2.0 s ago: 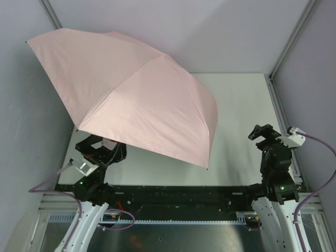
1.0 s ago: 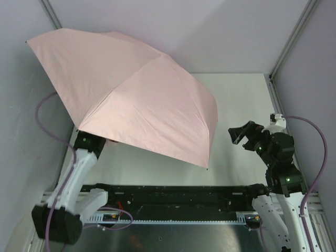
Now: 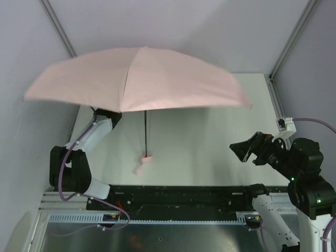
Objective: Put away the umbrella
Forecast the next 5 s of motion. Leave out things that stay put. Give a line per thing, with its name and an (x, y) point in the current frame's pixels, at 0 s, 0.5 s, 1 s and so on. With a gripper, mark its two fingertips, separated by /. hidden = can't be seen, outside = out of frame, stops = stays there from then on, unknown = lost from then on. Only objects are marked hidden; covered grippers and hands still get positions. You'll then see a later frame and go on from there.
pink folding umbrella: (140, 84) (145, 68) (147, 63) (143, 66) (154, 60) (191, 46) (217, 45) (200, 47) (192, 52) stops
robot's left gripper: (152, 101)/(153, 101) (161, 98)/(162, 97) (169, 98)/(169, 98) (164, 100)/(164, 100) (160, 98)/(163, 98) (165, 105)/(168, 106) (187, 122)/(188, 124) (189, 124)/(189, 124) (188, 132)/(188, 132) stops
robot's right gripper: (231, 144)/(247, 145) (217, 143)/(230, 147) (164, 135)/(173, 134) (154, 128)/(156, 128) (155, 126)/(155, 126) (183, 103)/(183, 103) (187, 100)/(187, 100) (178, 102)/(178, 102) (179, 76)/(192, 82) (184, 49)/(199, 56) (190, 47)/(200, 51)

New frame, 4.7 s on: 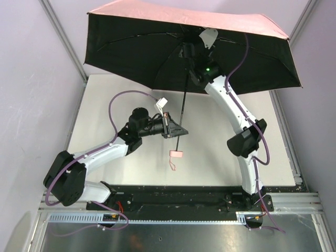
pink folding umbrella: (192, 50) (193, 51) (194, 51) (191, 54) (186, 61) (191, 62) (186, 79) (179, 101) (191, 100) (192, 103) (185, 107)
robot's left gripper: (188, 132)/(188, 132) (188, 132)/(188, 132) (185, 130)/(185, 130) (182, 138)/(182, 138) (183, 142)/(186, 145) (191, 158)/(191, 158) (187, 141)/(187, 141) (185, 138)/(187, 138) (181, 136)/(188, 142) (144, 110)/(153, 124) (151, 87)/(162, 81)
robot's right gripper: (188, 48)/(201, 54) (191, 47)/(194, 48) (183, 59)/(186, 59) (183, 71)/(186, 72) (183, 72)/(187, 73) (187, 72)/(191, 73) (176, 115)/(180, 116) (178, 111)/(181, 112) (189, 104)/(192, 105) (194, 108)/(197, 107) (189, 113)/(192, 110)

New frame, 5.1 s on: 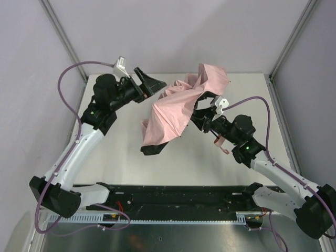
pink folding umbrella: (184, 107) (183, 108) (182, 107) (184, 104) (187, 107) (199, 108) (206, 112) (201, 117) (199, 119) (193, 122) (190, 123)
robot's left gripper: (155, 90)/(166, 83) (177, 98)/(184, 94) (181, 96)/(182, 97) (180, 97)/(181, 99) (184, 100)/(185, 102) (166, 85)/(169, 91) (164, 100)/(165, 106) (192, 114)/(193, 115) (182, 111)/(189, 121) (174, 113)/(176, 117) (184, 120)/(184, 120)
robot's right gripper: (189, 113)/(191, 111) (186, 116)/(188, 114) (184, 128)/(194, 118) (190, 139)/(197, 132) (182, 134)/(182, 134) (195, 129)/(195, 129) (200, 127)/(200, 127) (197, 130)/(197, 130) (195, 133)/(195, 132) (191, 136)/(191, 136) (189, 138)/(189, 138)

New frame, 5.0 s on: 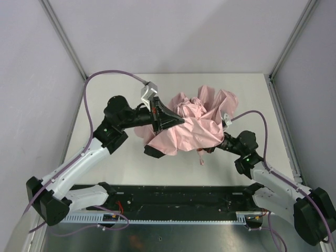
pink folding umbrella: (190, 123) (184, 125) (185, 123) (182, 127) (180, 129) (180, 129) (179, 131) (180, 129) (178, 123) (172, 116) (166, 111)
robot's left gripper: (185, 120)/(185, 120) (189, 109)/(190, 109) (167, 100)/(176, 115) (173, 109)/(174, 126) (181, 110)/(178, 128) (185, 116)/(180, 131) (185, 124)/(177, 142) (185, 133)/(184, 136) (179, 131)/(178, 133) (166, 124)/(166, 125) (164, 115)/(164, 117)
robot's right gripper: (189, 138)/(189, 138) (184, 140)/(184, 140) (186, 138)/(186, 138) (187, 142)/(187, 142) (186, 145)/(186, 145) (184, 150)/(184, 150) (185, 155)/(185, 155) (184, 161)/(184, 161) (186, 152)/(190, 139) (199, 150)/(209, 140) (191, 140)/(195, 128)

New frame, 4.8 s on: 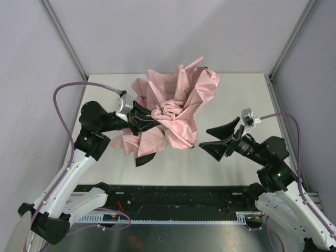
pink folding umbrella: (166, 112) (166, 110) (167, 110) (167, 113) (164, 120) (161, 128) (162, 128) (164, 122) (162, 120) (157, 116) (153, 113)
robot's left gripper: (164, 117)/(165, 119) (163, 112)/(163, 114) (160, 104)/(161, 105) (161, 107)/(161, 108) (161, 112)/(161, 113) (163, 127)/(163, 128) (164, 131)/(164, 133) (161, 125)/(161, 127) (159, 122)/(159, 124) (151, 110)/(152, 112) (150, 111)/(151, 113)
robot's right gripper: (199, 143)/(205, 130) (181, 136)/(182, 135) (150, 135)/(150, 135) (152, 169)/(157, 155) (200, 142)/(207, 131) (172, 132)/(174, 127) (171, 139)/(180, 126) (210, 107)/(220, 110) (196, 110)/(196, 110) (174, 159)/(174, 159) (152, 156)/(153, 155)

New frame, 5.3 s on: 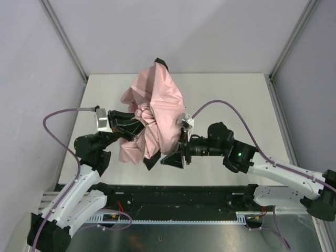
pink folding umbrella: (154, 115) (156, 116) (157, 118) (159, 123) (160, 128) (157, 134) (156, 143) (156, 145) (156, 144) (157, 142) (153, 146)
robot's left gripper: (151, 114)/(151, 115) (150, 113)/(151, 115) (151, 112)/(152, 113) (151, 109)/(152, 111) (160, 117)/(160, 118) (163, 123)/(163, 125) (168, 129)/(168, 131) stops
robot's right gripper: (161, 160)/(163, 152) (187, 151)/(192, 139) (162, 144)/(162, 143) (180, 132)/(186, 126) (193, 124)/(203, 111) (164, 138)/(171, 121) (155, 142)/(160, 124) (156, 143)/(156, 135) (155, 145)/(156, 131) (155, 143)/(159, 128) (153, 147)/(152, 138)

